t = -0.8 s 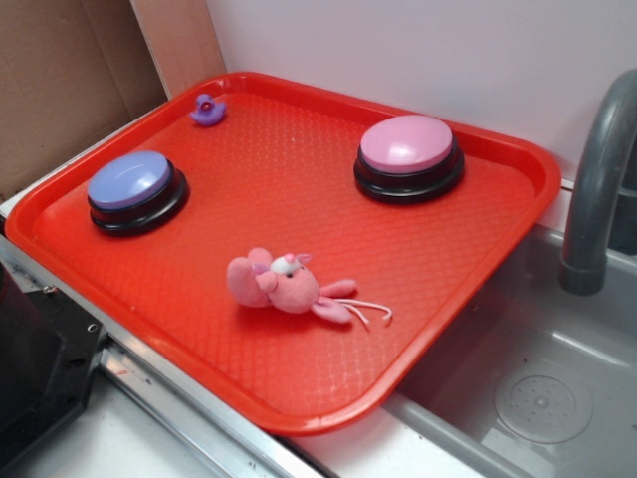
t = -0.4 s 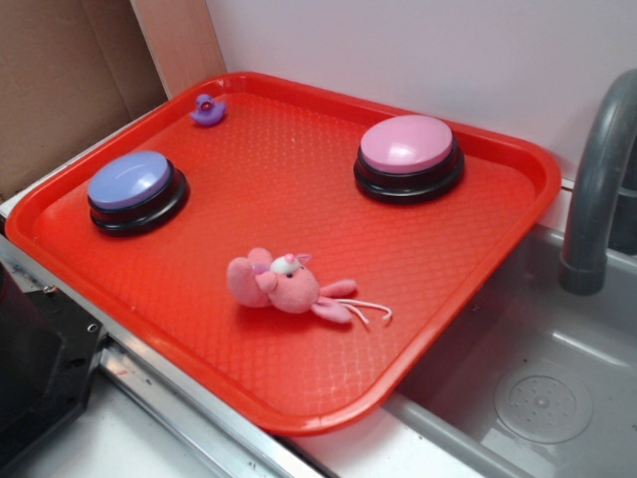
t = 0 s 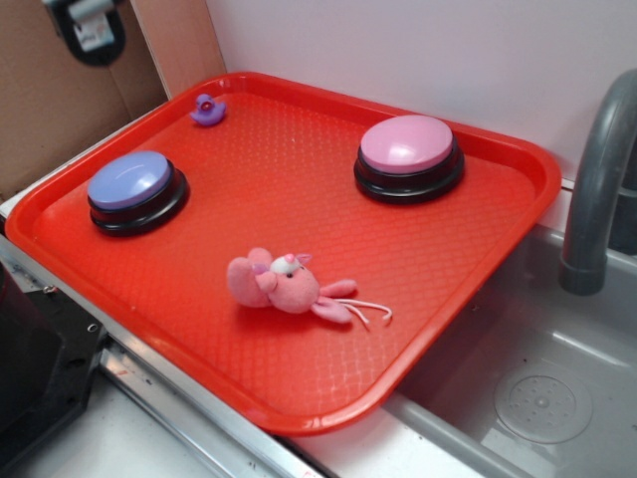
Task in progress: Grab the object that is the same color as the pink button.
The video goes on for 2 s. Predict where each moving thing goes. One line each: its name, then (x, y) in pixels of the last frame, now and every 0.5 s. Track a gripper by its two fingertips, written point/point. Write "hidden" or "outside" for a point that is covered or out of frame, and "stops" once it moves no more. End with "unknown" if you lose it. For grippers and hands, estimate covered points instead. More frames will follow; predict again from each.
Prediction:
robot's right gripper: (97, 27)/(116, 57) (218, 131)/(199, 188) (261, 207)/(244, 267) (267, 269)/(242, 328) (264, 291)/(250, 329)

